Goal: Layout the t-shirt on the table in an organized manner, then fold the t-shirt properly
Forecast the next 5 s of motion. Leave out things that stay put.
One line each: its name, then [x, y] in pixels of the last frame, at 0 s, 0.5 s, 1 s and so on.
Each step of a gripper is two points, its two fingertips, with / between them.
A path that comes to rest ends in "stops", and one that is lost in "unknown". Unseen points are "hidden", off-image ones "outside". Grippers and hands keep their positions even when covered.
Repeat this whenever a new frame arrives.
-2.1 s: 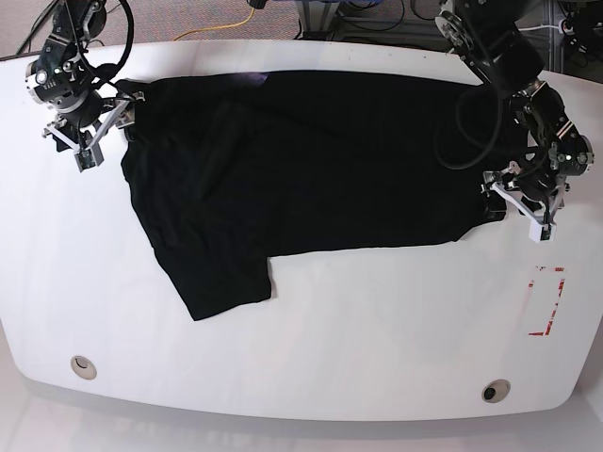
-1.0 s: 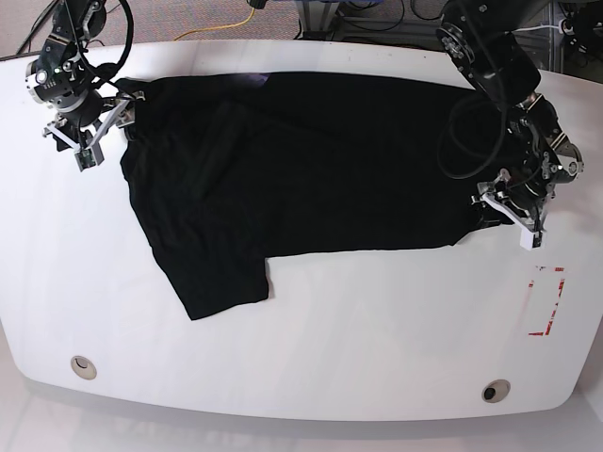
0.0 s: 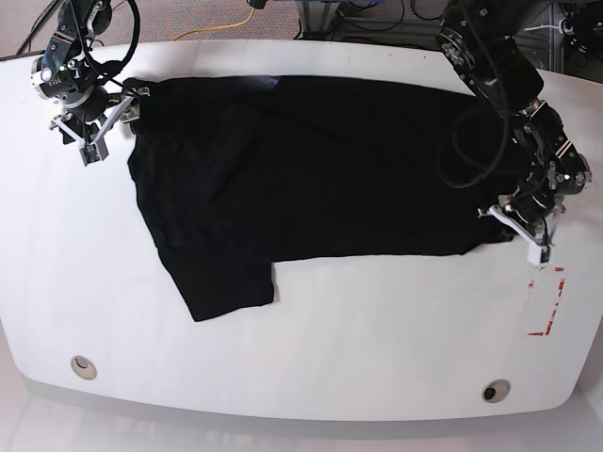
black t-shirt: [309, 176] [325, 188] stops
robot's left gripper: [499, 242]/[498, 242] [508, 274]/[507, 274] [503, 271]/[502, 271] [512, 271]/[508, 271] [555, 278]/[509, 273] [569, 284]/[522, 279] [548, 273]/[507, 279] [536, 260]/[499, 276] [538, 265]/[503, 287] [520, 269]/[483, 289] [526, 263]/[490, 285]
robot's right gripper: [137, 137]/[104, 145] [137, 137]/[103, 145] [137, 138]/[104, 146] [148, 141]/[114, 151] [147, 141]/[113, 151] [147, 141]/[113, 151] [147, 141]/[113, 151] [147, 141]/[113, 151] [152, 138]/[119, 149] [158, 136]/[125, 146] [158, 136]/[125, 146]

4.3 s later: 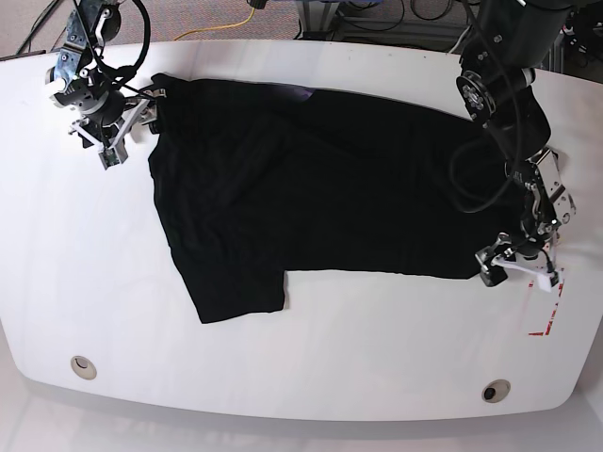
robot's left gripper: [528, 265]/[492, 286] [526, 263]/[490, 285] [521, 263]/[493, 280] [515, 266]/[497, 277] [507, 267]/[501, 271] [510, 273]/[509, 274] [514, 277]/[513, 277] [514, 267]/[513, 268] [522, 273]/[521, 274] stops
robot's right gripper: [158, 136]/[125, 146] [158, 136]/[125, 147] [158, 136]/[125, 146] [158, 136]/[125, 147] [158, 136]/[125, 147] [158, 137]/[125, 147] [128, 207]/[93, 215] [137, 301]/[104, 305] [169, 316]/[141, 313] [192, 289]/[166, 285] [208, 278]/[183, 273]

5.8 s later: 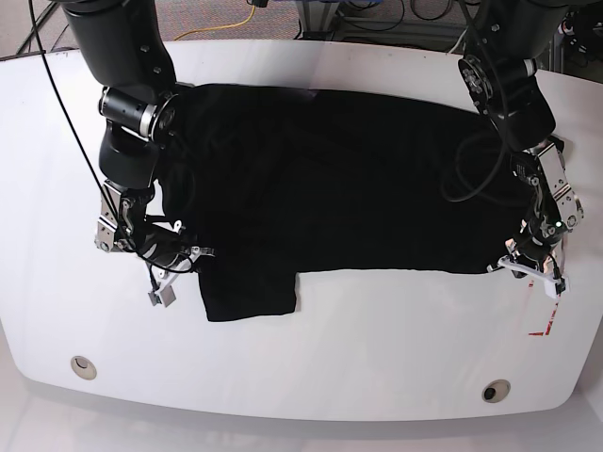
black t-shirt: [336, 187] [339, 201] [342, 214] [344, 216] [344, 200] [345, 185] [345, 177] stops
robot's left gripper: [522, 278]/[521, 278] [540, 303]/[539, 303] [552, 322]/[551, 323] [554, 317]/[553, 317] [550, 288]/[549, 289] [558, 269]/[556, 269] [554, 254]/[552, 254] [578, 242]/[536, 249] [600, 257]/[558, 264] stops
robot's right gripper: [209, 269]/[208, 269] [188, 275]/[188, 275] [174, 292]/[174, 292] [165, 284]/[165, 285] [154, 257]/[154, 257] [161, 213]/[161, 213] [181, 177]/[164, 183] [181, 173]/[138, 189] [163, 207]/[118, 223] [151, 211]/[105, 227] [191, 234]/[148, 245]

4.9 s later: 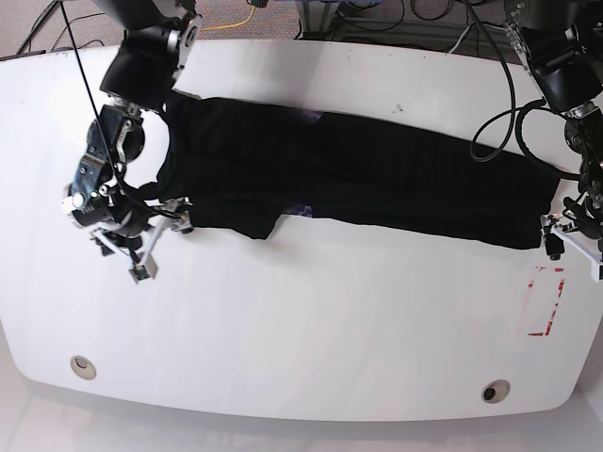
robot's left gripper: [599, 255]/[557, 262] [598, 248]/[555, 254] [598, 249]/[555, 255] [598, 250]/[555, 256] [597, 250]/[554, 256] [597, 250]/[554, 256] [596, 249]/[554, 255] [596, 249]/[554, 255] [586, 252]/[543, 255] stops
robot's right gripper: [183, 233]/[138, 245] [200, 226]/[160, 229] [206, 222]/[171, 225] [194, 217]/[193, 217] [192, 223]/[191, 223] [228, 167]/[227, 167] [242, 133]/[241, 133] [259, 107]/[224, 128] [245, 114]/[205, 145] [242, 166]/[204, 184] [260, 173]/[228, 189]

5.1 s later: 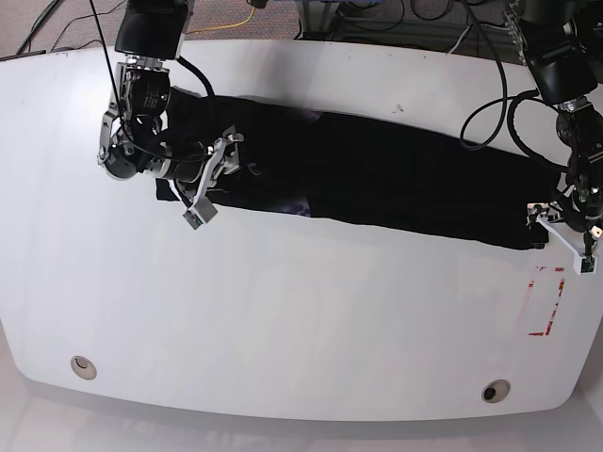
black t-shirt: [347, 169] [347, 169] [347, 168] [347, 167] [347, 168] [347, 168] [347, 169] [347, 169] [318, 179] [312, 178] [302, 176]
robot's left gripper: [584, 248]/[541, 251] [584, 248]/[541, 251] [585, 249]/[541, 251] [585, 249]/[542, 252] [585, 249]/[541, 252] [551, 273]/[522, 270] [528, 242]/[528, 242] [524, 221]/[523, 221] [525, 221]/[524, 221] [523, 221]/[523, 221] [513, 217]/[507, 216]
robot's right gripper: [265, 171]/[238, 186] [269, 177]/[264, 180] [327, 154]/[317, 165] [348, 123]/[321, 159] [311, 131]/[284, 175] [249, 180]/[242, 188] [262, 161]/[262, 162] [267, 145]/[266, 145] [223, 157]/[222, 158] [215, 155]/[215, 155] [196, 155]/[195, 156]

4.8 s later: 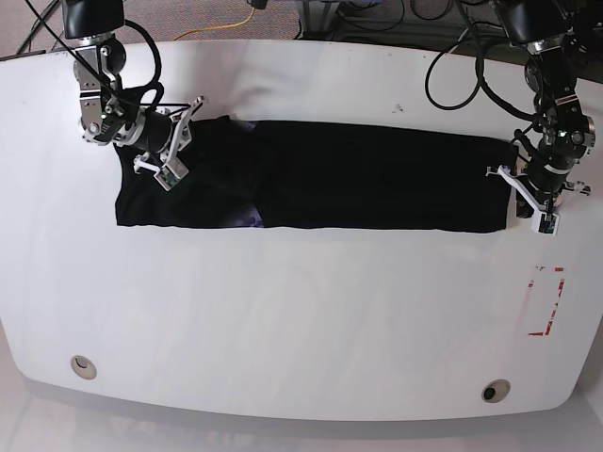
black t-shirt: [309, 176] [290, 175] [291, 176] [293, 178] [293, 178] [293, 178] [293, 180] [298, 180] [281, 181] [258, 181] [237, 180]
robot's left gripper: [522, 221]/[522, 221] [514, 223]/[501, 219] [537, 229]/[491, 217] [524, 207]/[481, 199] [507, 191]/[466, 183] [487, 195]/[447, 186] [462, 192]/[452, 190] [472, 200]/[469, 199] [450, 216]/[447, 215] [366, 216]/[363, 214] [298, 198]/[295, 196]
robot's right gripper: [207, 153]/[206, 154] [184, 158]/[184, 158] [189, 159]/[188, 159] [191, 160]/[190, 160] [191, 160]/[191, 160] [194, 160]/[194, 160] stops

